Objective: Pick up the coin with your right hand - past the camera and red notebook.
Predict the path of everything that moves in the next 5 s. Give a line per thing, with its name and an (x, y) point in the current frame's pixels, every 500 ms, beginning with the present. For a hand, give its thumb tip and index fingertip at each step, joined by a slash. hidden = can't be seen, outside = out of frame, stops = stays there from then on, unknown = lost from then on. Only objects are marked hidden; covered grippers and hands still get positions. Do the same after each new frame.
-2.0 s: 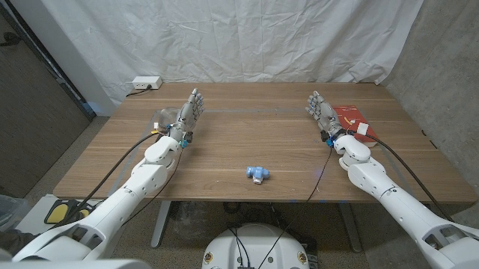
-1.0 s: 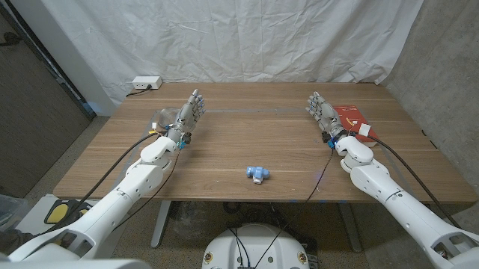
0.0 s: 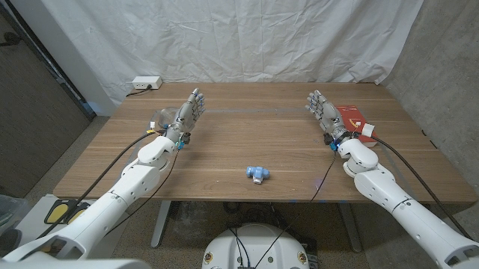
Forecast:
right robot hand: (316, 90)/(311, 93) (322, 91)/(316, 94) (327, 91)/(320, 93) (332, 91)/(324, 93) (336, 92)/(329, 93) (341, 94)/(332, 95) (346, 96)/(337, 97) (351, 99)/(342, 99) (355, 102)/(347, 102) (362, 104)/(352, 103) (367, 106)/(358, 105)

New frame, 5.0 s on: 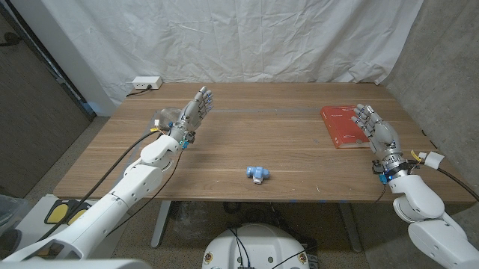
right robot hand: (367, 106)/(358, 105) (370, 109)/(363, 107) (372, 112)/(366, 108) (371, 114)/(369, 110) (369, 116)/(369, 111) (365, 118)/(368, 112) (363, 120)/(368, 113) (361, 123)/(370, 113) (360, 126)/(369, 113) (358, 129)/(367, 116) (354, 133)/(363, 118)

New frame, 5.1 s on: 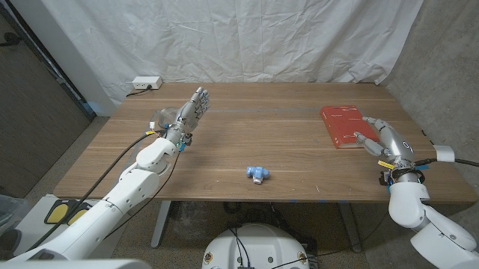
right robot hand: (354, 133)/(363, 118) (353, 137)/(361, 122) (354, 139)/(360, 124) (355, 140)/(361, 126) (358, 140)/(365, 128) (362, 140)/(365, 128) (358, 141)/(362, 129) (357, 141)/(362, 130) (356, 141)/(362, 132) stops

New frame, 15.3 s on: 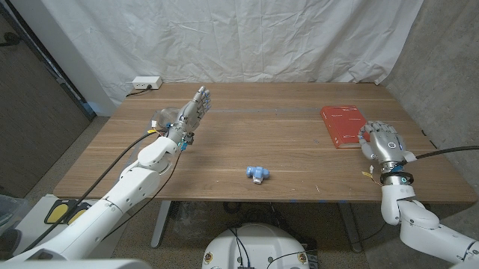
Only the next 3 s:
small coin: (360, 134) (361, 130) (363, 125) (366, 120) (369, 115) (372, 108) (374, 102)
right robot hand: (360, 137)/(360, 132) (361, 132)/(362, 128) (364, 126)/(364, 123) (366, 122)/(367, 118) (369, 116)/(369, 113) (372, 109)/(373, 105) (374, 103)/(374, 99)

